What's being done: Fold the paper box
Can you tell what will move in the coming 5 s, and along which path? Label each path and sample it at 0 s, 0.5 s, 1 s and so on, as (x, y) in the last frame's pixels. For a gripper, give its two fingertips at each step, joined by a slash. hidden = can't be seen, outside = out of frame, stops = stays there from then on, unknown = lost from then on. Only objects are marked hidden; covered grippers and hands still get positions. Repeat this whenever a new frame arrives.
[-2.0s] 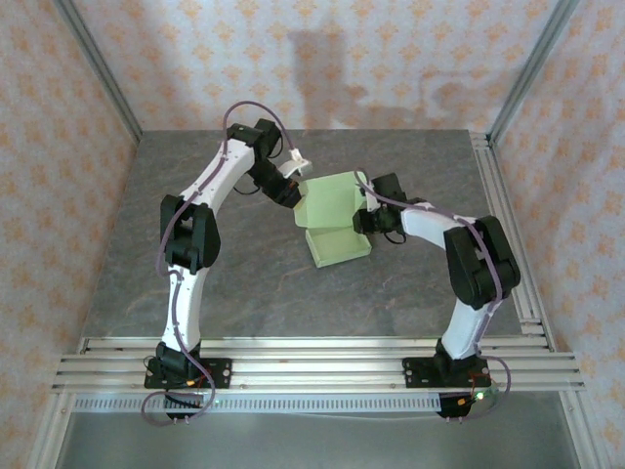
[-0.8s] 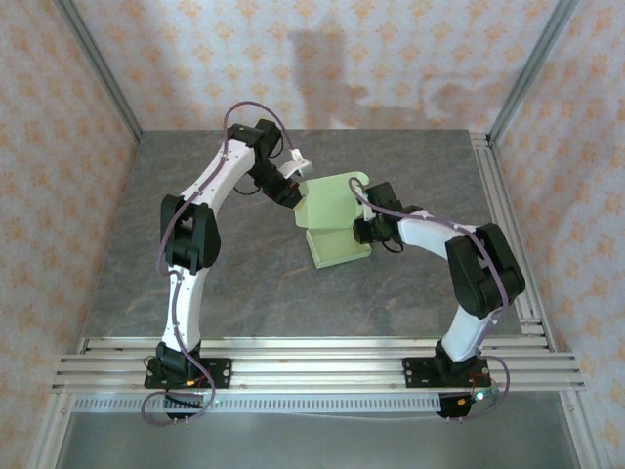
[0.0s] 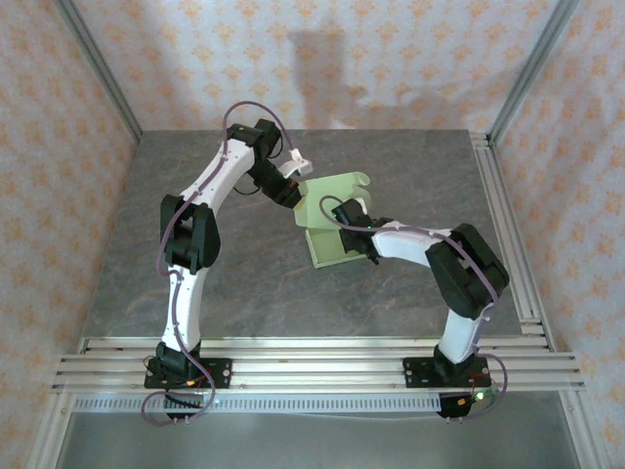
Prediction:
light green paper box: (334, 218) (335, 217) (334, 220) (332, 224) (331, 225) (331, 226) (331, 228) (331, 227) (332, 222) (332, 210) (335, 202)
robot's left gripper: (299, 207)/(299, 207) (300, 206)/(300, 206) (299, 209)/(300, 209) (297, 212)/(297, 212) (296, 212)/(297, 212) (297, 211)/(297, 212) (296, 212)/(297, 212) (296, 212)/(296, 212) (298, 206)/(298, 206) (301, 193)/(301, 193) (307, 186)/(307, 186)
robot's right gripper: (359, 234)/(360, 234) (361, 231)/(361, 231) (355, 231)/(366, 229) (363, 212)/(380, 208) (369, 197)/(381, 188) (365, 203)/(368, 200) (364, 207)/(364, 207) (364, 208)/(364, 207) (364, 204)/(364, 204) (362, 198)/(363, 198) (365, 189)/(365, 189)

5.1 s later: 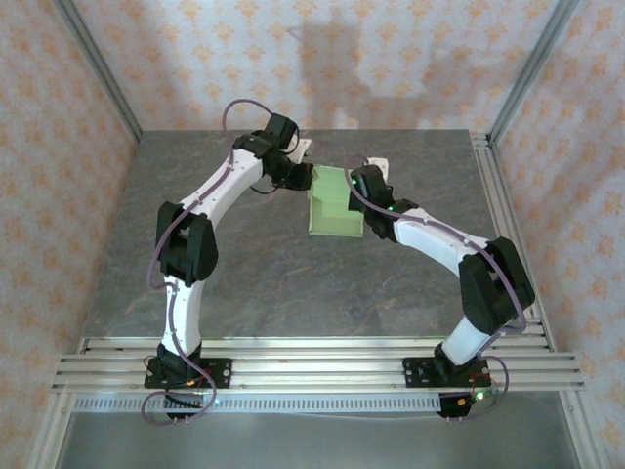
robot's left gripper: (308, 185)/(308, 185) (314, 184)/(315, 184) (315, 185)/(316, 185) (317, 189)/(318, 189) (317, 193)/(317, 193) (312, 200)/(312, 200) (312, 212)/(312, 212) (310, 212)/(310, 212) (310, 212)/(310, 212) (309, 213)/(311, 213) (295, 216)/(314, 215)
robot's right gripper: (366, 189)/(366, 189) (369, 191)/(369, 191) (367, 195)/(367, 195) (367, 199)/(367, 199) (366, 200)/(366, 200) (362, 206)/(362, 206) (360, 221)/(360, 221) (351, 215)/(375, 218) (357, 208)/(391, 208) (367, 176)/(395, 187) (358, 189)/(385, 200)

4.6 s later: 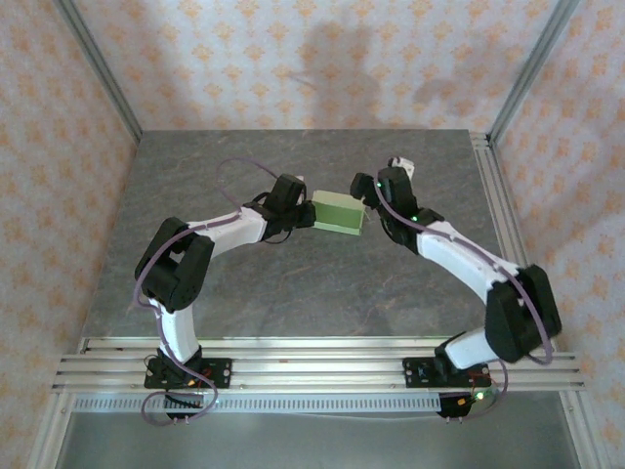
light green paper box: (338, 212) (338, 212) (340, 213) (341, 211) (339, 210) (342, 211) (340, 210) (338, 209) (336, 206) (338, 206) (345, 196)
robot's left gripper: (308, 214)/(312, 213) (291, 219)/(312, 220) (274, 203)/(300, 201) (303, 203)/(317, 200) (312, 206)/(317, 205) (313, 207)/(316, 206) (312, 207)/(312, 207) (311, 207)/(312, 207) (310, 208)/(310, 208) (307, 208)/(311, 207) (298, 189)/(311, 192)
robot's right gripper: (361, 179)/(390, 190) (357, 191)/(384, 202) (351, 208)/(369, 212) (357, 205)/(368, 209) (353, 200)/(366, 203) (366, 199)/(383, 206) (362, 196)/(380, 205) (352, 199)/(368, 211) (353, 192)/(364, 203) (355, 194)/(361, 201) (365, 183)/(371, 191)

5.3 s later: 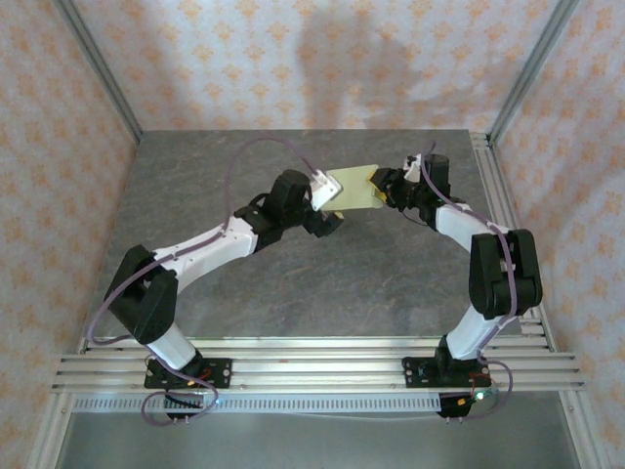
light green paper box: (350, 189) (347, 191) (346, 192) (345, 192) (343, 202) (339, 225) (337, 245) stops
robot's left gripper: (315, 187)/(338, 213) (314, 186)/(329, 218) (316, 187)/(325, 210) (319, 196)/(323, 206) (318, 204)/(322, 214) (310, 224)/(313, 234) (311, 249)/(314, 258) stops
robot's right gripper: (369, 179)/(374, 187) (367, 182)/(371, 191) (367, 184)/(370, 195) (368, 184)/(370, 196) (374, 177)/(380, 201) (398, 186)/(419, 201) (384, 219)/(411, 210) (370, 234)/(383, 226) (366, 233)/(371, 229) stops

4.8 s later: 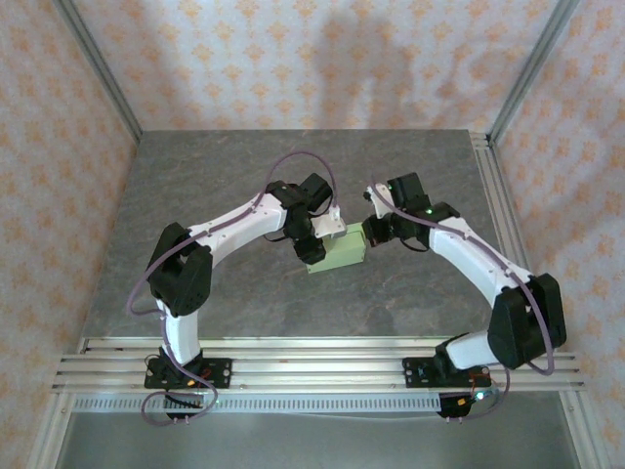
robot's left gripper: (312, 247)/(317, 258) (315, 246)/(321, 258) (315, 242)/(325, 257) (300, 214)/(325, 239) (295, 224)/(306, 231) (301, 230)/(308, 234) (305, 231)/(309, 234) (309, 234)/(310, 234) (312, 235)/(312, 235) stops

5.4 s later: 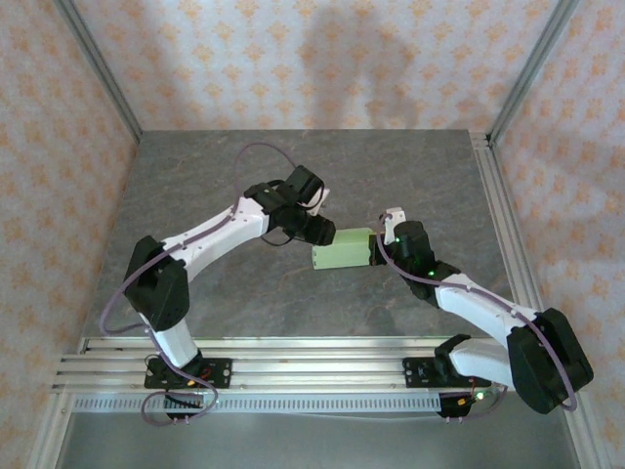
robot's left gripper: (313, 234)/(329, 238) (314, 224)/(329, 227) (310, 235)/(325, 236) (309, 236)/(323, 237) (313, 236)/(326, 236) (314, 242)/(325, 243) (317, 241)/(321, 241) (316, 240)/(322, 241) (303, 237)/(327, 238) (252, 219)/(286, 215) (235, 236)/(270, 230)
robot's right gripper: (372, 236)/(372, 236) (372, 236)/(372, 236) (372, 238)/(372, 238) (365, 247)/(382, 242) (368, 232)/(386, 233) (364, 244)/(378, 251) (366, 244)/(375, 249) (373, 244)/(373, 245) (365, 232)/(391, 236) (348, 237)/(372, 215) (323, 249)/(331, 223)

